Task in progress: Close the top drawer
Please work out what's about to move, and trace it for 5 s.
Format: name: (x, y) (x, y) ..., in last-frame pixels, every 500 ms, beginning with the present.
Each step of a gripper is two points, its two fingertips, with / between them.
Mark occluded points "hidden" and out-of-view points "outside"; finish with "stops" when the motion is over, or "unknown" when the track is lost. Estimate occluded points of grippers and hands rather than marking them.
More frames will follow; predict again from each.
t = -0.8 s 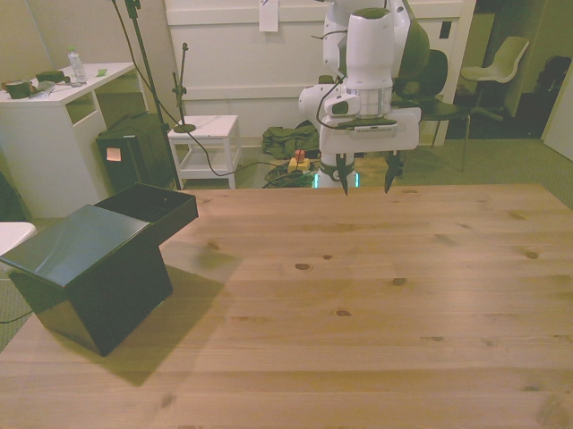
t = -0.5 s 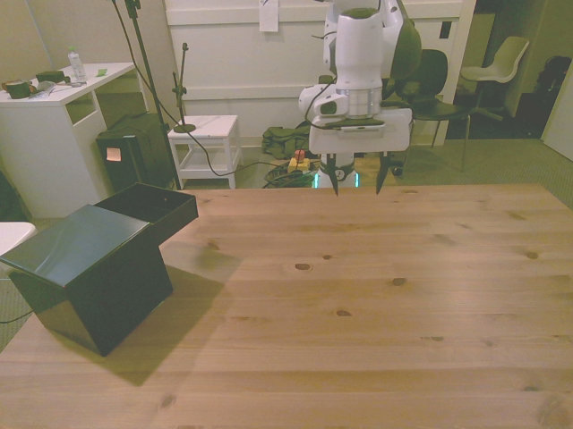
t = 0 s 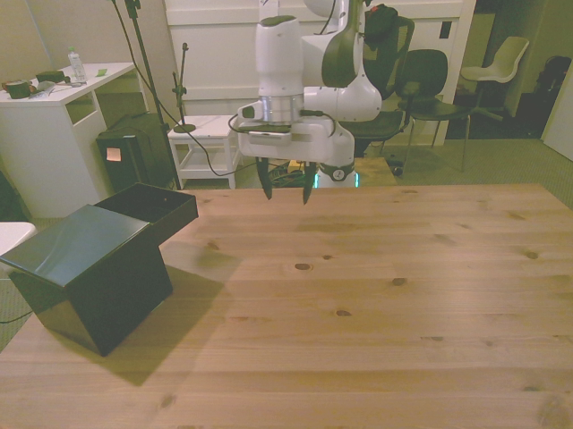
black top drawer: (143, 213) (143, 213) (143, 213) (143, 213) (143, 213) (142, 214) (140, 215) (126, 222) (112, 229) (103, 235) hidden
robot gripper: (269, 199)/(304, 204) (208, 199)/(236, 208) (189, 204)/(217, 214) (192, 206)/(212, 214) (191, 205)/(200, 208) (184, 204)/(189, 206) (176, 203)/(182, 205) (159, 209)/(165, 211) (144, 214)/(149, 216) (136, 219)/(142, 221) (141, 222)/(146, 224)

